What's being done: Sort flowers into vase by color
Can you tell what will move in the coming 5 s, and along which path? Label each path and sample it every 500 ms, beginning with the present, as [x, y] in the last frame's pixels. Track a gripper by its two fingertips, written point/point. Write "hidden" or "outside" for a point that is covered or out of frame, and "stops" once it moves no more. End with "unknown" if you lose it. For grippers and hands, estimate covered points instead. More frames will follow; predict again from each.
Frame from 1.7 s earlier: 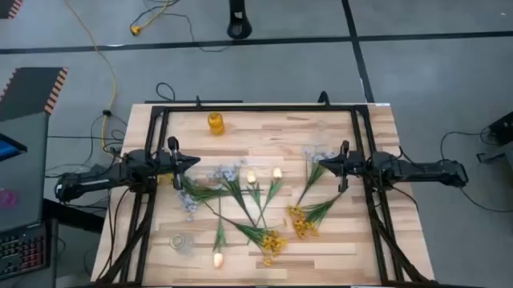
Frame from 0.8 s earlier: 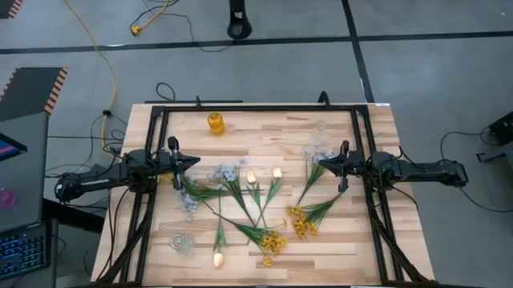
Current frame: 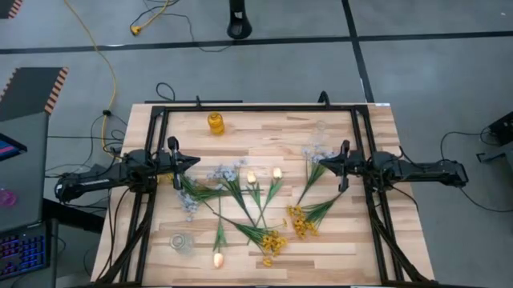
robot's right gripper: [318, 162]/[319, 161] [319, 163]/[319, 159] [320, 164]/[319, 156] [322, 155]/[324, 148] [311, 169]/[322, 166] [306, 184]/[321, 184] [306, 182]/[320, 184] [306, 177]/[320, 179] [307, 175]/[319, 178] [312, 176]/[314, 177] [306, 178]/[307, 178]

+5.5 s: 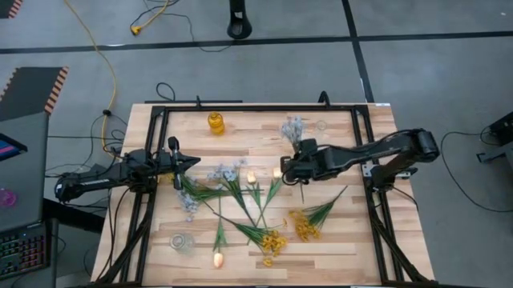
blue flower bunch: [296, 148] [311, 109] [318, 89] [318, 82] [319, 81] [320, 90] [321, 98] [321, 98] [321, 99] [320, 102] [320, 105]
robot's right gripper: [296, 153]/[298, 153] [314, 114]/[316, 113] [308, 92]/[310, 91] [306, 89]/[308, 88] [317, 95]/[319, 94] [318, 104]/[319, 103] [317, 108]/[319, 107] [317, 108]/[319, 107] [317, 109]/[320, 107] [314, 111]/[325, 105] [314, 112]/[325, 107]

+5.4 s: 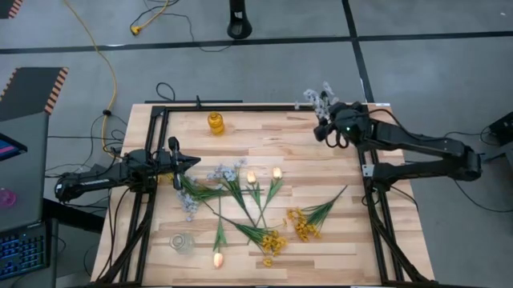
yellow flower bunch: [313, 218] [313, 218] [313, 218] [313, 218] [313, 218] [313, 218] [313, 218] [313, 218] [313, 217] [310, 213] [301, 197]
robot's right gripper: [318, 115]/[329, 108] [321, 123]/[331, 113] [323, 134]/[333, 124] [319, 166]/[322, 154] [318, 193]/[319, 180] [325, 212]/[322, 199] [328, 214]/[324, 202] [330, 213]/[326, 200] [328, 215]/[325, 207] [325, 212]/[325, 211] [318, 199]/[318, 198]

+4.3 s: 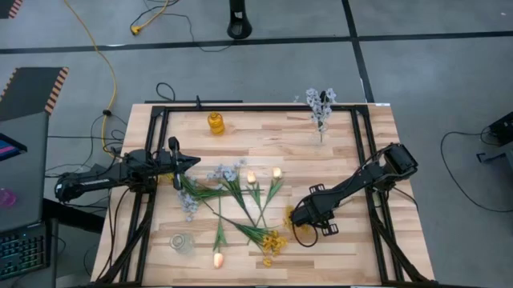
yellow flower bunch: [312, 217] [306, 208] [294, 180] [274, 155] [259, 141] [252, 140] [249, 140] [250, 140] [250, 139] [247, 137] [233, 134]
robot's left gripper: [201, 160]/[201, 160] [198, 156]/[198, 156] [194, 149]/[194, 154] [193, 148]/[194, 156] [199, 145]/[200, 153] [217, 140]/[219, 148] [239, 141]/[240, 150] [251, 140]/[252, 149] [253, 141]/[253, 146] [253, 142]/[253, 143] [240, 140]/[240, 141]
robot's right gripper: [326, 212]/[326, 210] [322, 207]/[321, 205] [305, 183]/[305, 182] [272, 158]/[273, 156] [257, 145]/[258, 144] [246, 146]/[247, 145] [245, 146]/[245, 144] [245, 145]/[246, 144] [245, 146]/[246, 144] [244, 148]/[245, 145] [242, 158]/[246, 148]

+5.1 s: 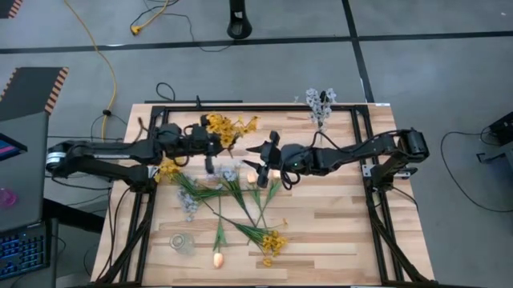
yellow flower bunch: [230, 133] [193, 153] [184, 185] [181, 198] [184, 210] [187, 218] [193, 227] [195, 229] [192, 230] stops
robot's left gripper: [234, 140]/[234, 141] [200, 165]/[200, 166] [183, 197]/[182, 198] [183, 210]/[182, 211] [187, 223]/[186, 224] [189, 229]/[188, 230] [194, 235]/[193, 237] [193, 237]/[192, 239] stops

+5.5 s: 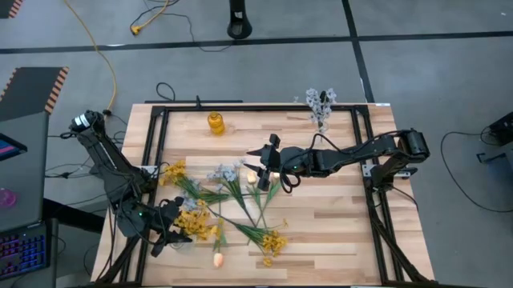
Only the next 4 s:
yellow flower bunch: [191, 225] [184, 223] [178, 222] [176, 222] [175, 223] [175, 226] [175, 225] stops
robot's left gripper: [196, 232]/[193, 241] [189, 238]/[184, 248] [182, 232]/[178, 242] [182, 230]/[178, 240] [183, 229]/[179, 238] [178, 233]/[173, 242] [171, 228]/[167, 237] [163, 228]/[159, 236] [158, 219]/[155, 226]
robot's right gripper: [244, 165]/[247, 154] [244, 165]/[247, 154] [244, 164]/[247, 154] [244, 165]/[247, 154] [232, 182]/[233, 171] [221, 197]/[221, 185] stops

